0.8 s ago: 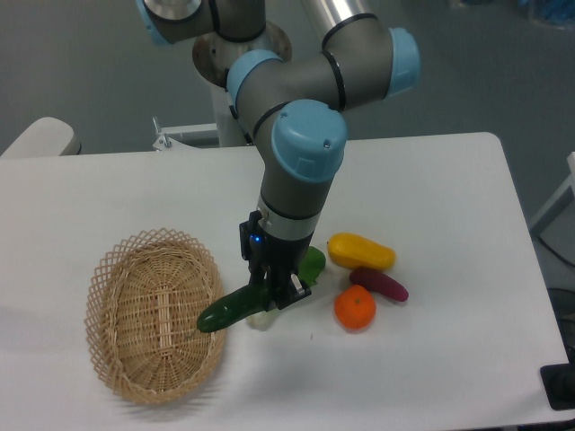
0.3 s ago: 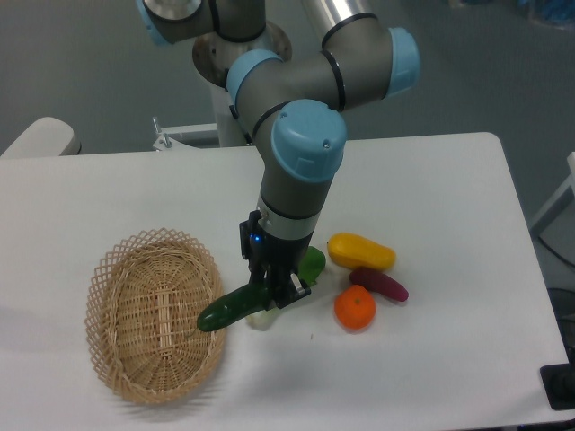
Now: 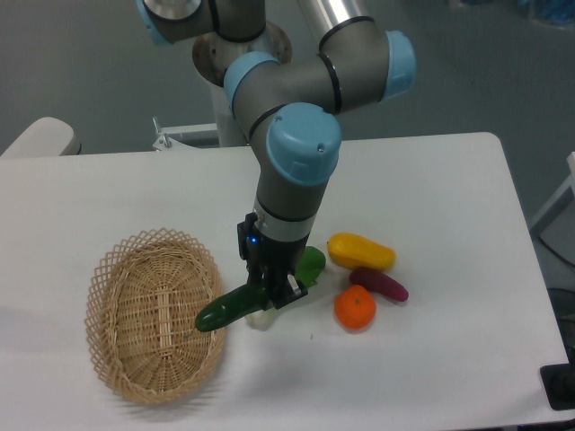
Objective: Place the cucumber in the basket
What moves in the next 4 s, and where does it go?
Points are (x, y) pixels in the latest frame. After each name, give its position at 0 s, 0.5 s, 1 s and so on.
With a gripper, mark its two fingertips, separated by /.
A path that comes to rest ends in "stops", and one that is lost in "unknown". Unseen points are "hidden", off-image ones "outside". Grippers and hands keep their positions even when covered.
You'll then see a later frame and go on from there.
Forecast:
dark green cucumber: (240, 304) (214, 303) (191, 304) (167, 306) (158, 309) (160, 312) (161, 315) stops
gripper: (266, 306)/(255, 289) (242, 303)/(231, 287) (197, 291)/(180, 282) (173, 298)/(154, 292) (174, 300)/(154, 294) (184, 304)/(138, 290) (185, 321)/(134, 305) (246, 316)/(201, 288) (312, 305)/(278, 265)

